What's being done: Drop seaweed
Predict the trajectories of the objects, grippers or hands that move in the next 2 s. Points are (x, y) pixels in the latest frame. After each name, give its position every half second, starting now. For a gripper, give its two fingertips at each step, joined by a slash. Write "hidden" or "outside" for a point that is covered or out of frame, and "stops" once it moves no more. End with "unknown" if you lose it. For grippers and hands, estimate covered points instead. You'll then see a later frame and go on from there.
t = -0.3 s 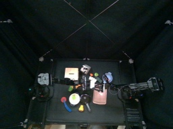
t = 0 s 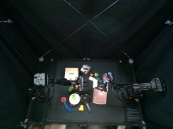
robot's left gripper: (90, 82)/(90, 86) (80, 88)/(80, 92) (71, 89)/(70, 93) (66, 90)/(66, 95) (66, 89)/(66, 95)

